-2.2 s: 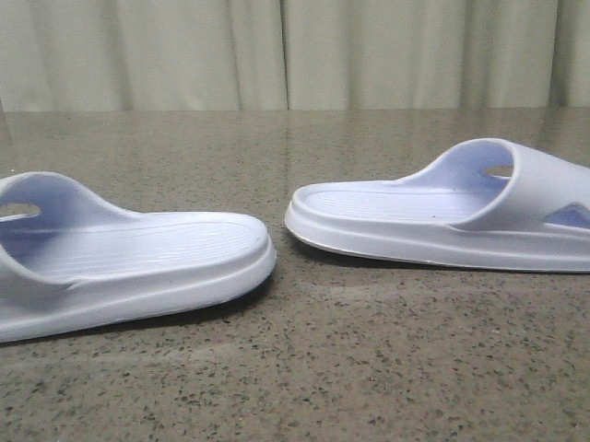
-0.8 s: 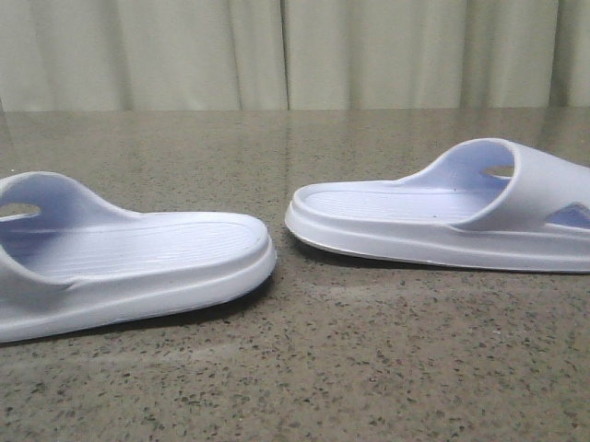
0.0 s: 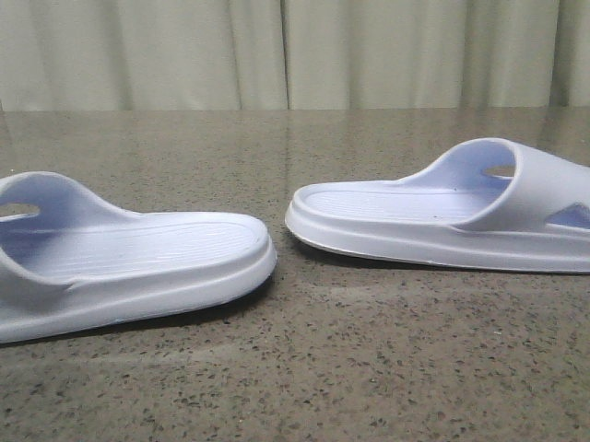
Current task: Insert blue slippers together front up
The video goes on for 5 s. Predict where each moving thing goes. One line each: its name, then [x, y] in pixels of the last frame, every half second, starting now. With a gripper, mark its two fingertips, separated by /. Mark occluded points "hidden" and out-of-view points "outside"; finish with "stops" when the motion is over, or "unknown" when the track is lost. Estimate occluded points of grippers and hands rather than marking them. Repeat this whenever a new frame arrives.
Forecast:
pale blue slipper: [112, 260] [112, 260] [112, 260] [112, 260] [112, 260] [112, 260] [112, 260] [113, 261] [114, 234] [115, 207] [116, 154]

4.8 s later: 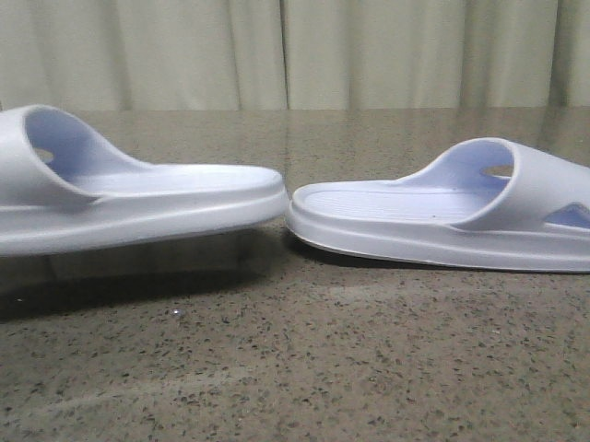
pale blue slipper: [115, 192] [118, 99] [124, 109] [128, 115] [130, 118] [130, 119] [130, 120] [130, 120] [130, 121] [130, 123] [129, 128]
pale blue slipper: [461, 214] [461, 214] [461, 214] [461, 214] [461, 214] [461, 214] [460, 214] [457, 214] [454, 209] [427, 176] [365, 105]

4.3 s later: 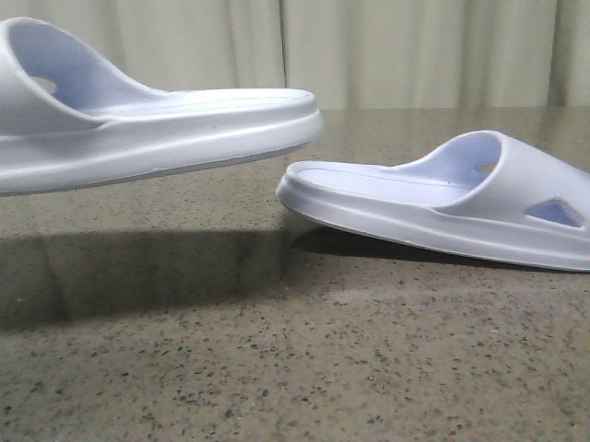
pale blue slipper: [130, 121] [129, 126] [129, 132] [129, 134] [136, 125] [143, 116] [138, 127] [120, 142] [108, 150] [124, 122] [151, 88]
pale blue slipper: [453, 204] [390, 133] [327, 62] [279, 8] [292, 26] [304, 44] [293, 52] [268, 74] [248, 90] [274, 67] [310, 27]
right gripper: outside outside outside outside outside outside [516, 4]/[542, 33] [452, 39]/[482, 69] [401, 68]/[434, 97] [444, 44]/[451, 90] [521, 0]/[480, 79]

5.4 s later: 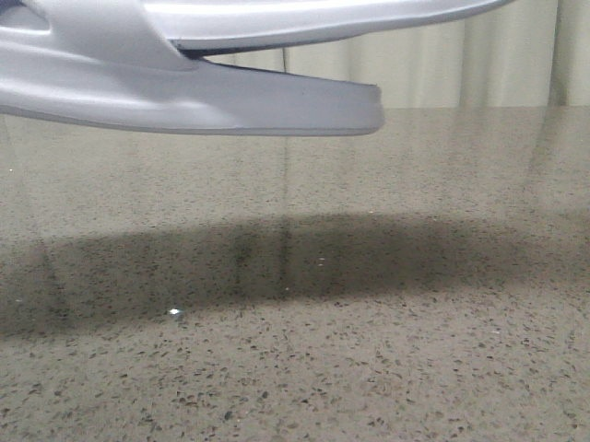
pale blue slipper: [152, 74] [171, 125] [189, 177] [190, 189] [189, 200] [191, 207] stops
pale blue slipper: [295, 18] [319, 76] [343, 134] [342, 144] [341, 157] [332, 154] stops
left gripper: outside outside [43, 129]/[23, 162] [51, 128]/[22, 185] [56, 116]/[17, 204] outside outside outside outside outside outside

